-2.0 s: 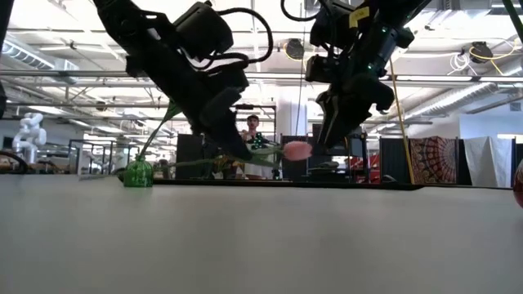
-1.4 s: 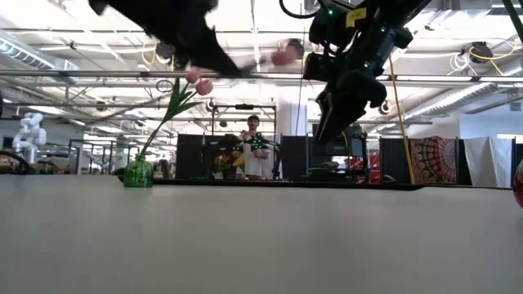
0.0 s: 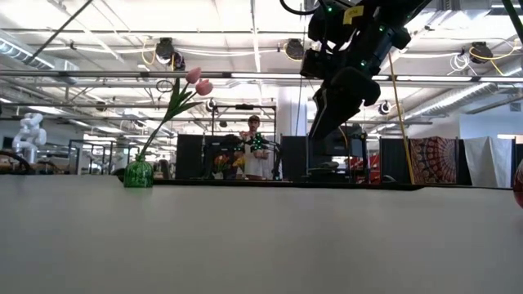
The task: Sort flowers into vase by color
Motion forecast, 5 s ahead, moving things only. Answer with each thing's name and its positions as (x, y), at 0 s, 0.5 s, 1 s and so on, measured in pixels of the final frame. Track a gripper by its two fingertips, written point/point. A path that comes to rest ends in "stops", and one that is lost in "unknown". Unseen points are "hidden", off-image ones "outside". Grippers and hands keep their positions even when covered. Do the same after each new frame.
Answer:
pink tulip with green stem: (80, 11) (74, 6) (87, 8) (100, 29) (108, 51) (109, 60) (107, 53) (113, 58) (127, 67) (139, 70) (150, 78)
robot's left gripper: outside outside outside (116, 5)/(116, 5) (124, 25)/(124, 25) (123, 36)/(124, 36) (116, 30)/(116, 30) (121, 40)/(122, 39) (136, 45)/(137, 45) (150, 50)/(150, 50) (158, 56)/(158, 56)

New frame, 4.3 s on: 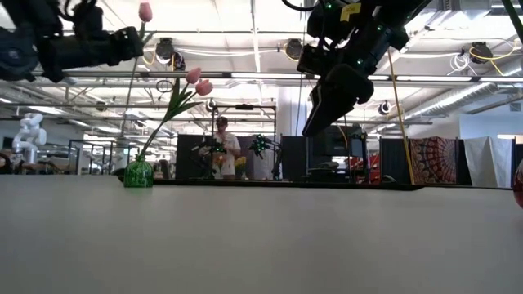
pink tulip with green stem: (135, 67) (145, 75) (151, 82) (154, 88) (154, 88) (156, 92) (158, 96) (159, 101) (162, 105) (170, 109) (172, 111)
robot's left gripper: (143, 45)/(143, 45) (154, 49)/(155, 49) (160, 62)/(160, 62) (161, 66)/(162, 66) (163, 69)/(163, 69) (164, 74)/(165, 74) (165, 79)/(166, 79) (167, 85)/(168, 85) (165, 93)/(172, 93) (159, 86)/(167, 86) (149, 73)/(157, 72)

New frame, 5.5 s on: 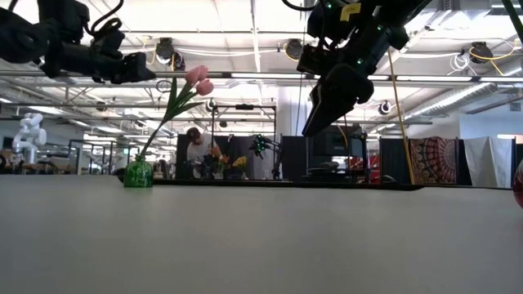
robot's left gripper: (147, 76)/(156, 75) (145, 50)/(151, 45) (148, 48)/(151, 41) (148, 69)/(153, 63) (154, 65)/(153, 56) (157, 50)/(149, 38) (160, 53)/(152, 41) stops

